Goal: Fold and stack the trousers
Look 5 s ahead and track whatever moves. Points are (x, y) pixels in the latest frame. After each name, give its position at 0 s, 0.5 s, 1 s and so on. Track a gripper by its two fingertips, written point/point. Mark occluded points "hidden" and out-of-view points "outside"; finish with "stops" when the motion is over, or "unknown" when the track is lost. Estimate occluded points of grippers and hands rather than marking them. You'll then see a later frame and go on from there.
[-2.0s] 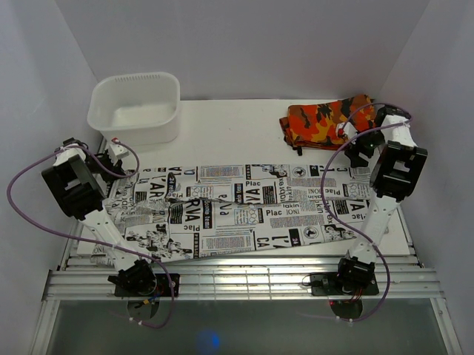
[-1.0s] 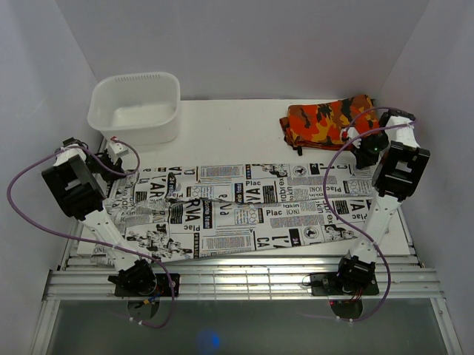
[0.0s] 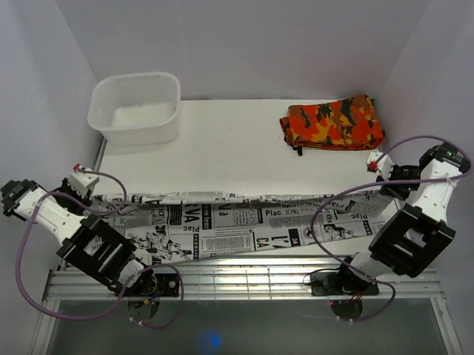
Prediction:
newspaper-print trousers: (233, 222) (233, 220) (235, 206) (232, 198) (228, 200) (234, 203) stops
robot's left gripper: (88, 200)/(92, 202) (114, 248)/(116, 249) (120, 206)/(122, 207) (103, 169)/(106, 170) (104, 212)/(107, 213) (98, 211)/(112, 219) (89, 190)/(107, 205) (104, 202)/(121, 211) (104, 200)/(122, 209) (107, 204)/(125, 213) (108, 213)/(120, 216)
robot's right gripper: (380, 192)/(380, 192) (371, 224)/(371, 224) (373, 209)/(373, 209) (378, 182)/(378, 182) (369, 218)/(370, 217) (377, 214)/(383, 202) (390, 204)/(402, 185) (384, 204)/(399, 200) (374, 215)/(389, 218) (378, 204)/(378, 204) (378, 187)/(382, 185)

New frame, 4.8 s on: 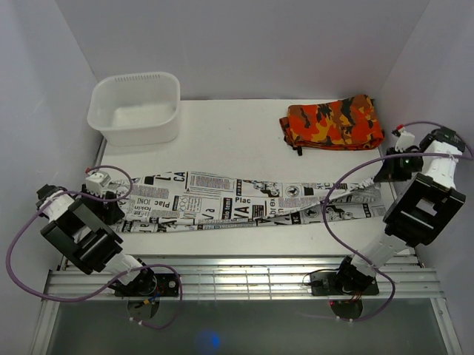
robot's left gripper: (107, 207)/(124, 213) (107, 213)/(120, 215) (107, 213)/(121, 215) (106, 213)/(121, 215) (108, 214)/(122, 216) (107, 214)/(121, 216) (107, 214)/(121, 216) (107, 214)/(121, 216) (107, 214)/(121, 215) (107, 213)/(121, 216) (93, 204)/(110, 208)
robot's right gripper: (375, 181)/(375, 181) (368, 221)/(388, 214) (373, 213)/(390, 216) (368, 224)/(370, 225) (374, 179)/(375, 179) (370, 211)/(387, 211) (370, 203)/(383, 207) (372, 203)/(380, 206) (377, 192)/(377, 192) (375, 205)/(376, 205) (375, 205)/(376, 205)

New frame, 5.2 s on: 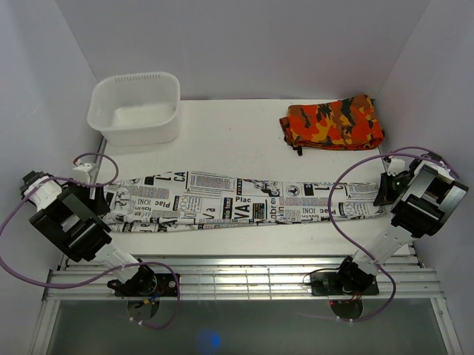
newspaper-print trousers: (236, 203) (237, 202) (240, 200) (239, 203) (237, 203) (237, 203) (239, 205) (247, 211) (249, 211) (250, 212) (250, 215)
robot's left gripper: (92, 205)/(110, 209) (102, 220)/(110, 220) (104, 211)/(104, 211) (108, 229)/(119, 230) (98, 177)/(115, 184) (125, 174)/(138, 178) (149, 189)/(149, 189) (155, 200)/(155, 200) (163, 210)/(163, 210) (160, 203)/(160, 205) (154, 183)/(159, 192)
robot's right gripper: (375, 205)/(376, 205) (376, 202)/(376, 202) (386, 177)/(387, 177) (376, 201)/(393, 200) (341, 170)/(354, 162) (274, 195)/(277, 189) (271, 195)/(275, 190) (225, 158)/(230, 148) (188, 187)/(194, 180) (191, 210)/(192, 209) (194, 216)/(194, 216)

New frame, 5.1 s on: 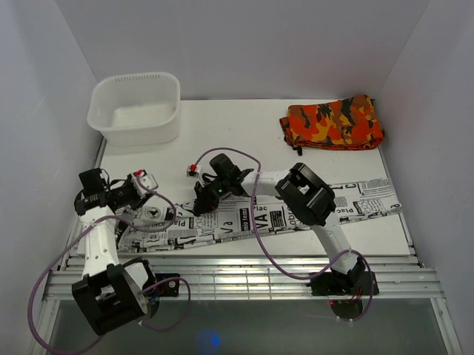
newspaper-print trousers: (250, 216) (252, 216) (252, 216) (252, 216) (250, 211) (249, 209) (248, 209) (247, 208) (246, 208) (244, 207) (240, 205)
robot's left gripper: (152, 184)/(157, 192) (176, 200)/(181, 207) (188, 200)/(192, 205) (191, 204)/(191, 204) (187, 191)/(187, 191) (181, 178)/(184, 181) (181, 186)/(184, 191) (184, 196)/(187, 201) (180, 182)/(180, 182) (149, 150)/(166, 163) (129, 214)/(146, 216)
robot's right gripper: (194, 215)/(194, 214) (193, 214)/(193, 214) (193, 214)/(193, 214) (193, 216)/(196, 209) (221, 208)/(222, 208) (222, 219)/(222, 219) (221, 219)/(221, 219) (221, 219)/(221, 219) (222, 220)/(222, 220) (221, 219)/(221, 219) (242, 200)/(246, 196)

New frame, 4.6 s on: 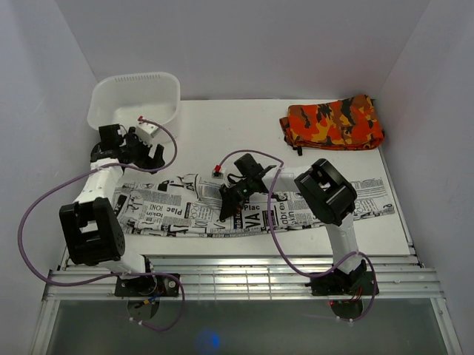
newspaper-print trousers: (244, 207) (238, 203) (233, 200) (230, 198) (230, 198) (235, 198) (236, 197) (227, 195) (220, 194) stops
robot's left gripper: (147, 151)/(164, 163) (128, 214)/(145, 216) (113, 193)/(131, 192) (134, 197)/(151, 199) (127, 185)/(147, 187) (124, 186)/(145, 189) (127, 194)/(146, 195) (131, 201)/(151, 201) stops
robot's right gripper: (221, 219)/(221, 219) (245, 199)/(250, 196) (313, 190)/(322, 187) (364, 204)/(382, 204) (370, 218)/(383, 222) (368, 217)/(369, 217) (375, 192)/(376, 192) (289, 177)/(289, 177) (247, 186)/(247, 186) (240, 194)/(240, 194) (225, 197)/(231, 197)

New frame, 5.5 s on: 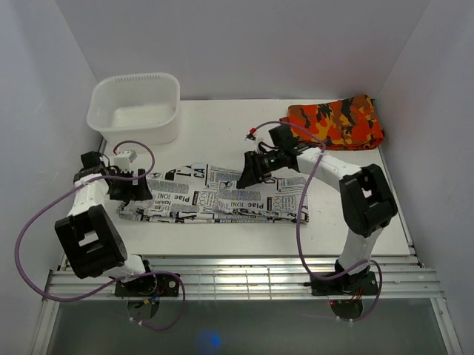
newspaper-print trousers: (216, 195) (216, 195) (216, 195) (216, 191) (216, 191) (230, 191) (251, 190) (240, 190) (234, 189) (227, 191) (224, 192)
robot's left gripper: (132, 196)/(152, 197) (211, 189)/(216, 194) (229, 213)/(235, 211) (216, 189)/(227, 194) (136, 180)/(152, 176) (128, 200)/(142, 193) (134, 203)/(148, 199) (157, 201)/(164, 197) (172, 199)/(172, 199) (176, 197)/(176, 197) (178, 197)/(178, 197)
robot's right gripper: (237, 187)/(243, 185) (287, 213)/(289, 213) (295, 216)/(298, 218) (313, 193)/(324, 195) (303, 195)/(307, 199) (311, 199)/(311, 199) (338, 180)/(339, 180) (294, 167)/(294, 167) (253, 170)/(253, 169) (215, 181)/(215, 181) (198, 186)/(198, 186)

